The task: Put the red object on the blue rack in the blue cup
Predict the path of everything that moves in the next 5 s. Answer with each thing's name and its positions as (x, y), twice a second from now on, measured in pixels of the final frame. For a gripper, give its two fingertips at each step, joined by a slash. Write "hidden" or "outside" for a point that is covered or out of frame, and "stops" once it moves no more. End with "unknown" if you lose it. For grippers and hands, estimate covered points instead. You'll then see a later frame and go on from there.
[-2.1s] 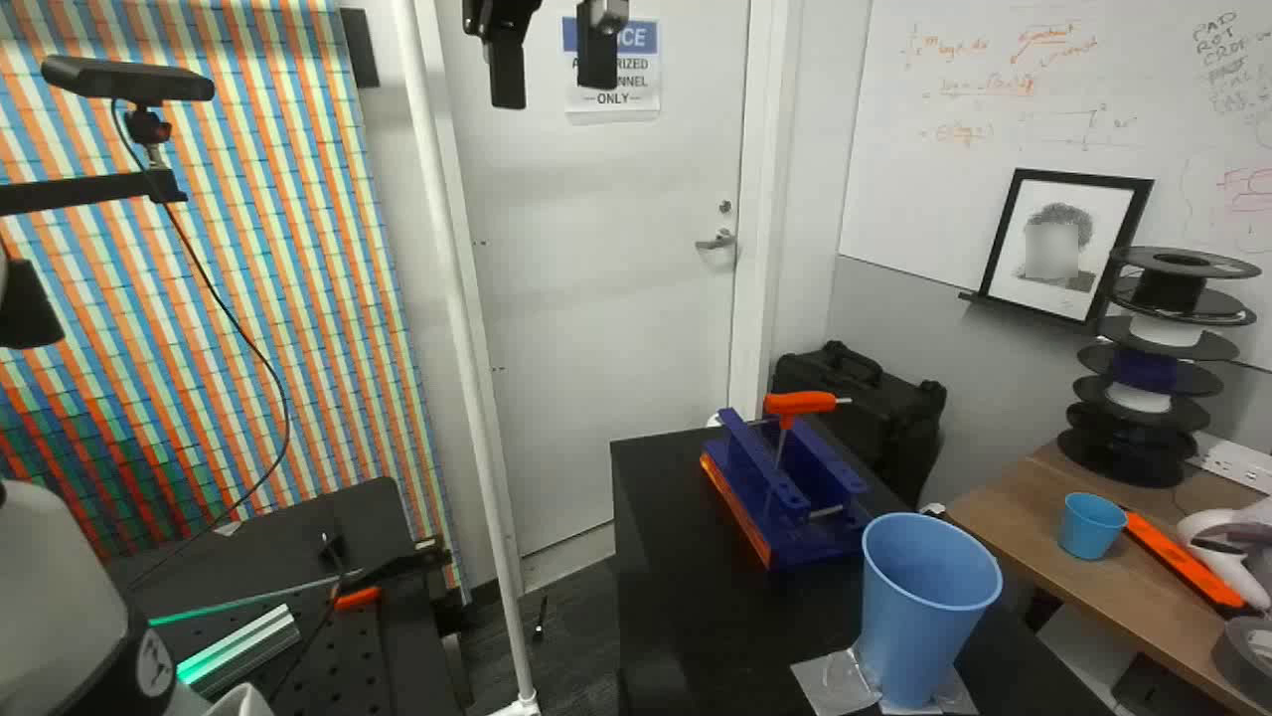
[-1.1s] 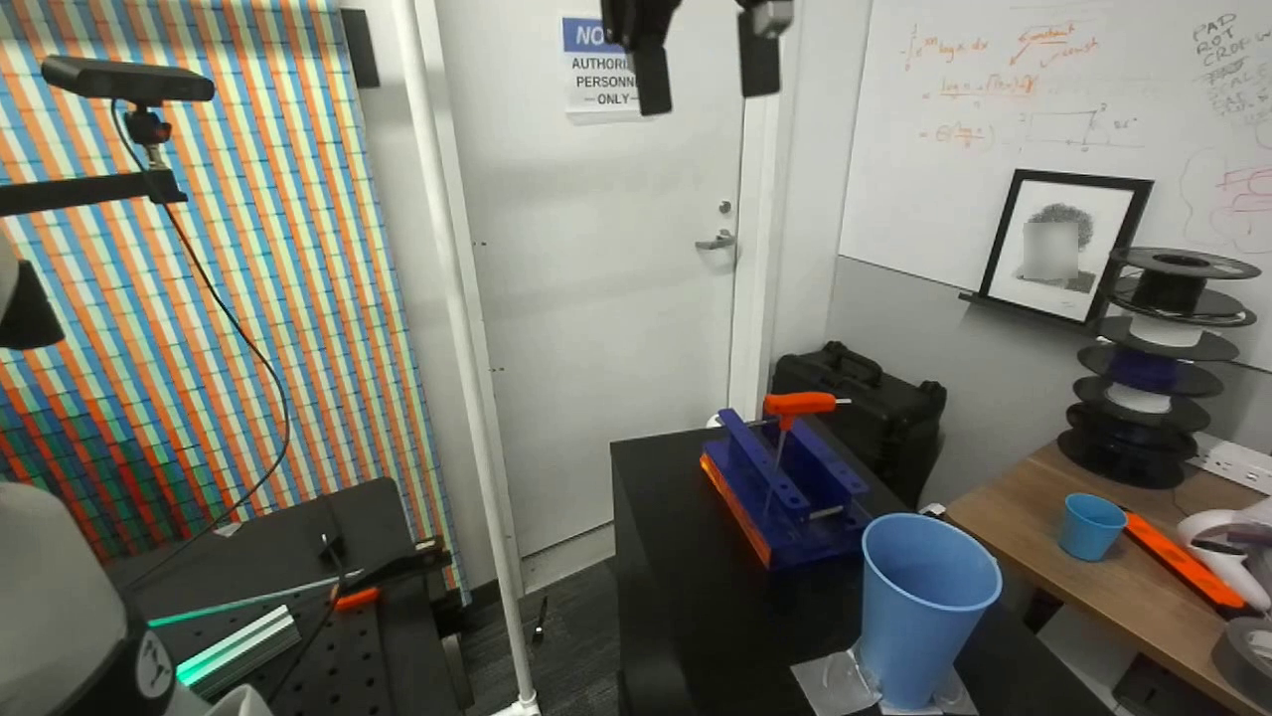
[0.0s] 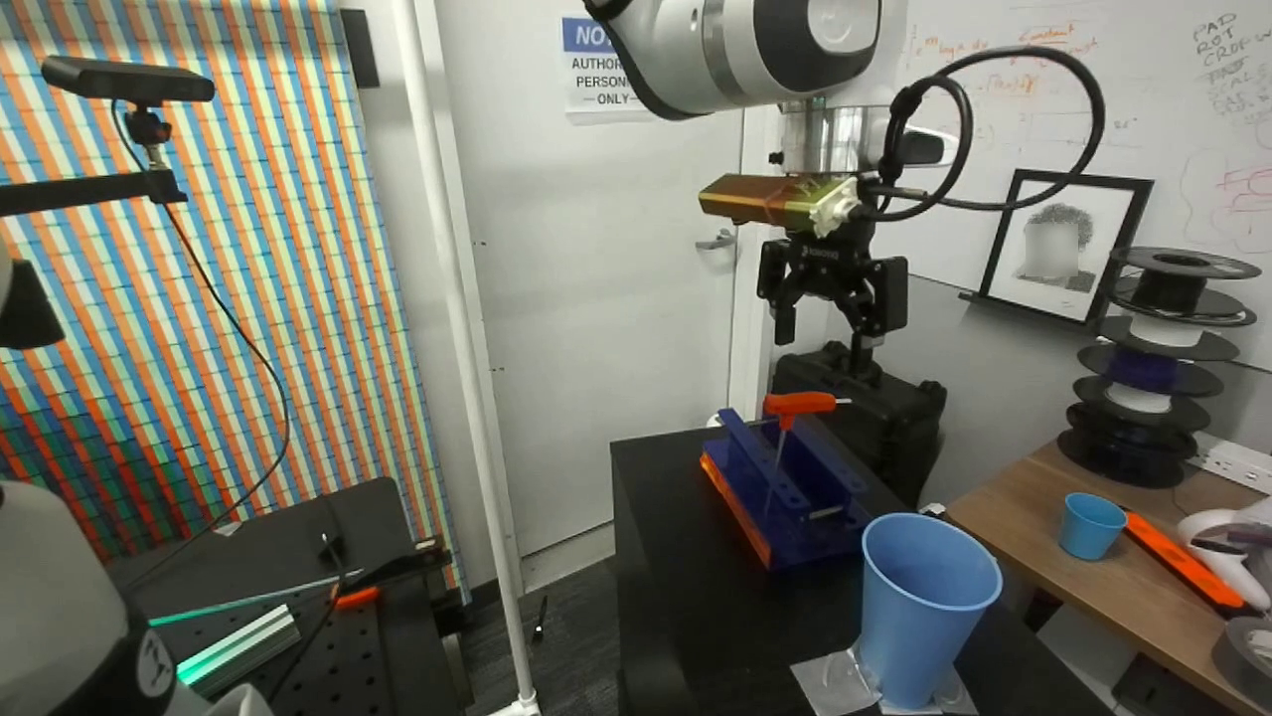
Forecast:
red T-handle hex key: (791, 420) (791, 420) (779, 423) (756, 423) (731, 422) (731, 422) (730, 422) (725, 424) (728, 427) stops
blue rack with orange edge: (783, 491) (783, 491) (781, 493) (764, 494) (743, 495) stops
gripper: (858, 372)/(787, 347) (837, 410)/(776, 382) (793, 416)/(764, 400) (781, 416)/(773, 412) (822, 414)/(782, 394) (799, 395)/(759, 370) (742, 401)/(717, 377) (715, 409)/(701, 385) (701, 411)/(686, 387) (719, 420)/(705, 394) (717, 438)/(706, 412)

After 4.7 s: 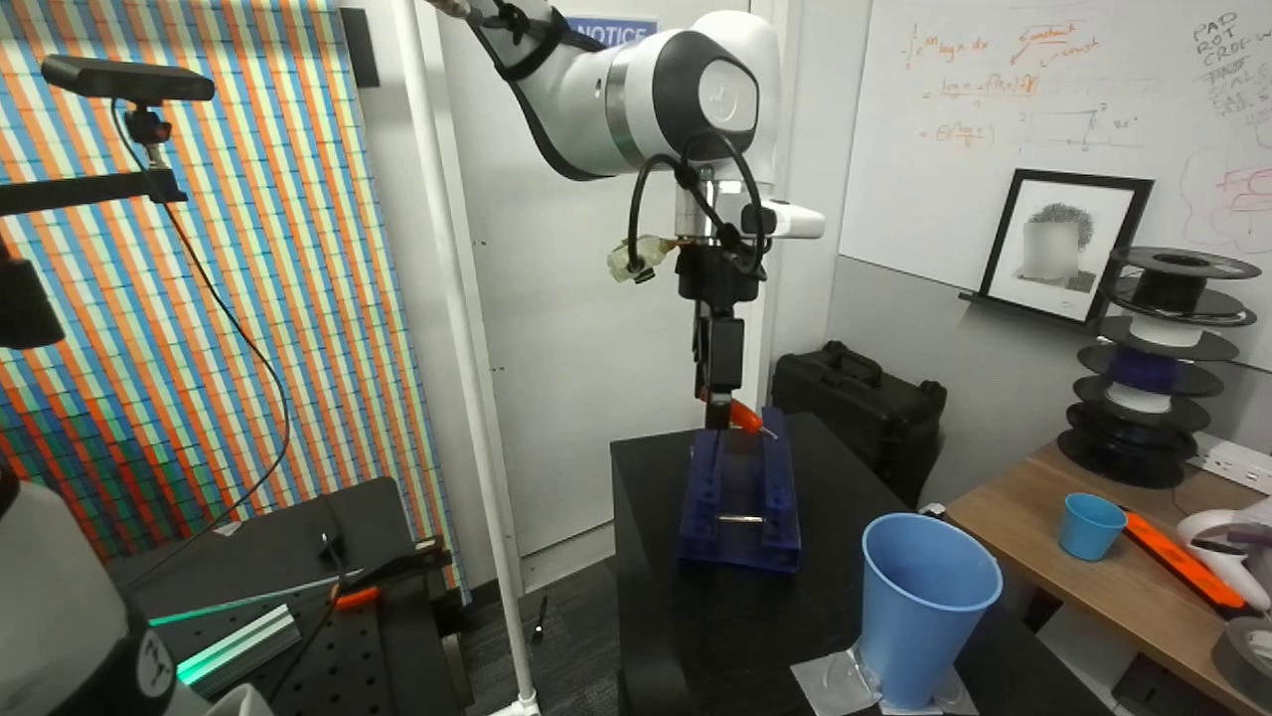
red T-handle hex key: (731, 428) (739, 425) (753, 424) (755, 424) (757, 428) (758, 432) (754, 419) (750, 384) (747, 348) (773, 324) (877, 337)
blue rack with orange edge: (739, 495) (747, 498) (755, 503) (757, 505) (757, 505) (758, 506) stops
gripper: (718, 428)/(705, 400) (717, 441)/(709, 421) (720, 444)/(717, 438) (721, 442)/(718, 439) (729, 442)/(713, 424) (766, 448)/(739, 419) (770, 453)/(755, 436) (767, 441)/(761, 433) (767, 371)/(760, 365) (758, 307)/(752, 304) (912, 342)/(899, 337)

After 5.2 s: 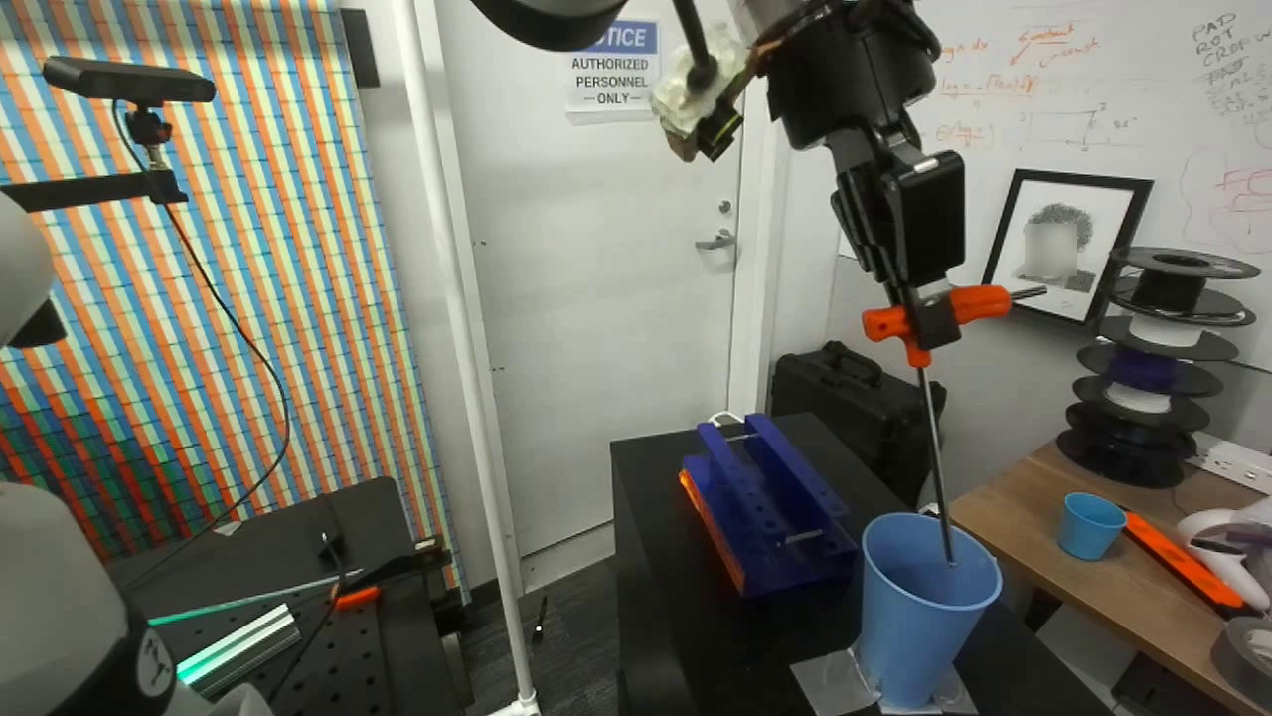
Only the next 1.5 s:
red T-handle hex key: (930, 348) (920, 371) (935, 507) (904, 516)
gripper: (943, 343)/(928, 337) (948, 365)/(934, 358) (880, 413)/(855, 392) (833, 370)/(787, 331)

